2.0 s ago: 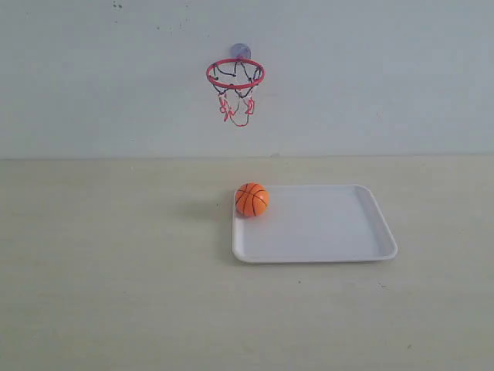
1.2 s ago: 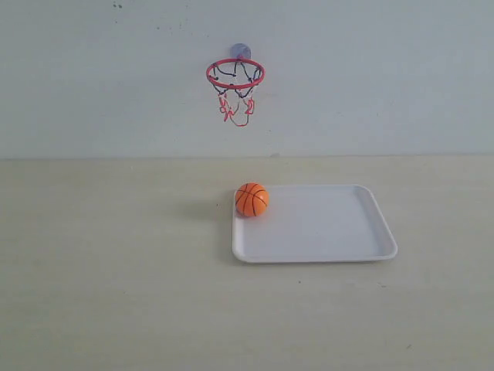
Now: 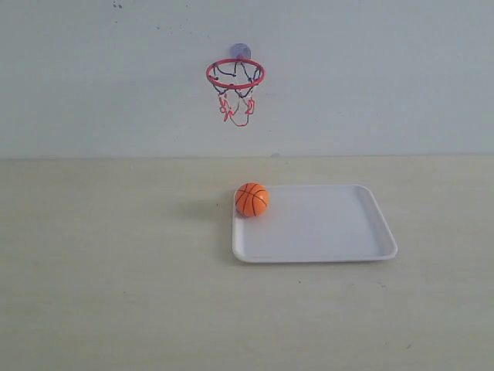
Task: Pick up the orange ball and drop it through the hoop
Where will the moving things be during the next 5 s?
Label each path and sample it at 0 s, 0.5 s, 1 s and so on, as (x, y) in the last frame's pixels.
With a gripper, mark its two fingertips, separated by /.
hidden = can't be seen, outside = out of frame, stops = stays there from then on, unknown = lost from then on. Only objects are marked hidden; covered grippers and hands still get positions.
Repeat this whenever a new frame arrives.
orange toy basketball: (252, 199) (252, 199) (252, 199) (252, 199) (252, 199) (252, 199) (252, 199) (252, 199) (252, 199) (258, 196) (289, 178)
robot's right gripper: outside outside outside outside (314, 167)/(314, 167) (239, 179)/(274, 172) (241, 191)/(277, 188) (237, 193)/(272, 193) (237, 192)/(273, 191) (237, 192)/(263, 194) (237, 185)/(262, 186)

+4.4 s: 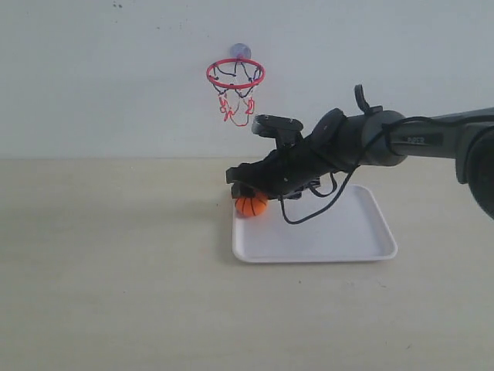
orange toy basketball: (252, 199) (283, 182) (313, 164) (323, 124) (302, 80) (282, 66) (251, 42) (240, 51) (246, 50) (244, 60) (241, 70)
robot's right gripper: (233, 192)/(267, 193) (237, 192)/(262, 193) (284, 152)/(309, 152) (312, 116)/(335, 117) (295, 38)/(316, 41) (278, 59)/(297, 53) (243, 37)/(263, 29) (232, 51)/(252, 43) (238, 50)/(259, 43) (249, 49)/(274, 43) (240, 49)/(267, 43)

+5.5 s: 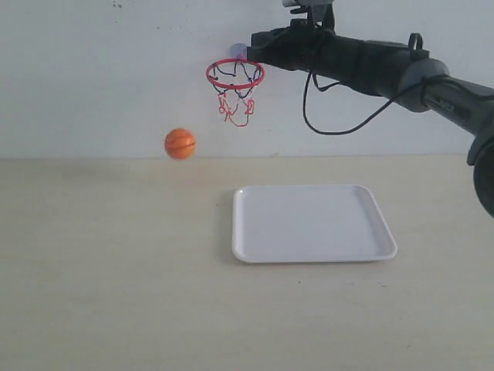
orange toy basketball: (180, 144) (100, 158) (26, 157) hidden hidden hidden hidden hidden hidden hidden hidden
robot's right gripper: (254, 38)/(258, 38) (300, 51)/(300, 51) (340, 96)/(340, 97) (355, 173)/(355, 173) (352, 174)/(352, 174) (471, 133)/(472, 133) outside outside outside outside outside

